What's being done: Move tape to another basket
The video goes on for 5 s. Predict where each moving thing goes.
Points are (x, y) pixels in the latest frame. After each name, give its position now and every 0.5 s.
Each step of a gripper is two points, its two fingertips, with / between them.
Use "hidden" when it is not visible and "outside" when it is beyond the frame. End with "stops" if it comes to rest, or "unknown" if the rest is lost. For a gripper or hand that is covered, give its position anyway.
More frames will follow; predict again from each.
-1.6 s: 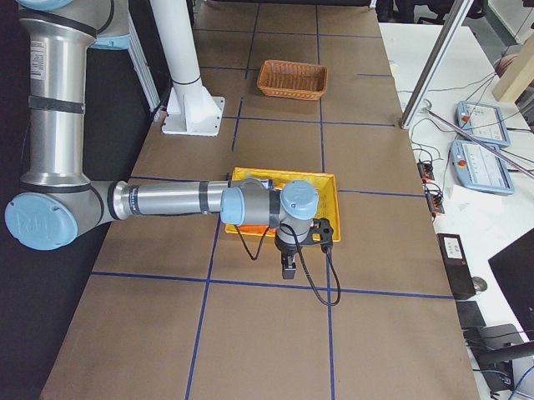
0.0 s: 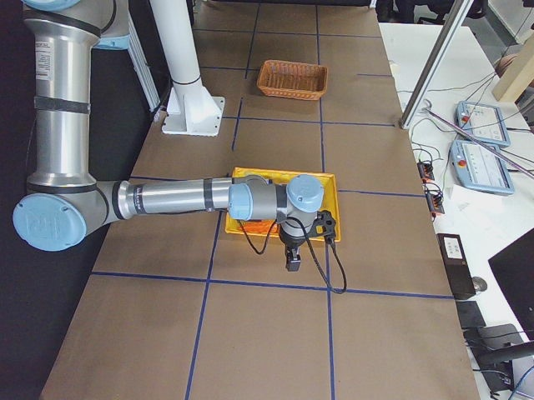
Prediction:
yellow tape roll: hidden hidden hidden (299, 217) (299, 217) (299, 217) (299, 217) (300, 189) (303, 154) (297, 123) (286, 97)
left gripper: (293, 271)/(293, 267) (302, 254)/(301, 251) (311, 238)/(310, 234) (320, 221)/(319, 217) (319, 222)/(317, 218) (316, 225)/(314, 220) (315, 226)/(311, 223) (312, 200)/(308, 197) (308, 166)/(304, 163) (299, 133)/(297, 131) (286, 101)/(287, 101)

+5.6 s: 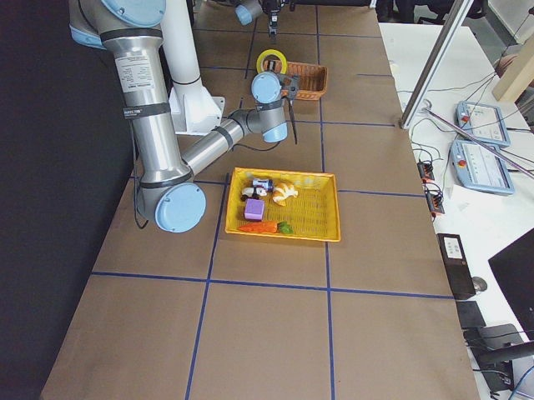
yellow tape roll: (271, 63) (262, 49) (256, 38) (254, 35) (252, 32) (252, 30) (251, 29) (253, 24) (268, 41) (281, 56) (289, 67)
left gripper: (269, 61)/(274, 62) (260, 54)/(263, 52) (254, 49)/(256, 44) (252, 47)/(254, 42) (251, 45)/(252, 39) (250, 44)/(251, 38) (249, 44)/(251, 37) (249, 47)/(251, 36) (267, 60)/(270, 56) (286, 76)/(290, 76) (301, 93)/(305, 94)
right gripper: (273, 36)/(273, 42) (263, 25)/(263, 33) (257, 16)/(256, 26) (255, 14)/(254, 25) (254, 12)/(253, 23) (254, 12)/(253, 21) (254, 11)/(253, 18) (255, 7)/(254, 14) (271, 28)/(270, 33) (283, 50)/(282, 51) (293, 69)/(291, 65)

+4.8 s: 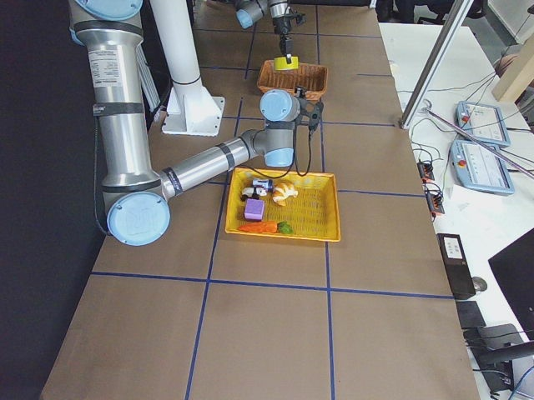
yellow tape roll: (286, 63) (294, 73) (295, 76) (295, 78) stops
left gripper: (298, 88)/(302, 88) (305, 101)/(309, 102) (306, 103)/(310, 104) (306, 103)/(310, 105) (305, 103)/(310, 105) (304, 138)/(307, 138) (302, 183)/(303, 180) (299, 223)/(298, 219) (292, 251)/(292, 247) (287, 270)/(287, 267) (286, 278)/(286, 275)
right gripper: (290, 63)/(288, 60) (297, 76)/(295, 72) (298, 79)/(296, 75) (298, 81)/(296, 76) (299, 83)/(296, 78) (301, 67)/(299, 63) (304, 46)/(303, 42) (306, 30)/(306, 27) outside outside outside

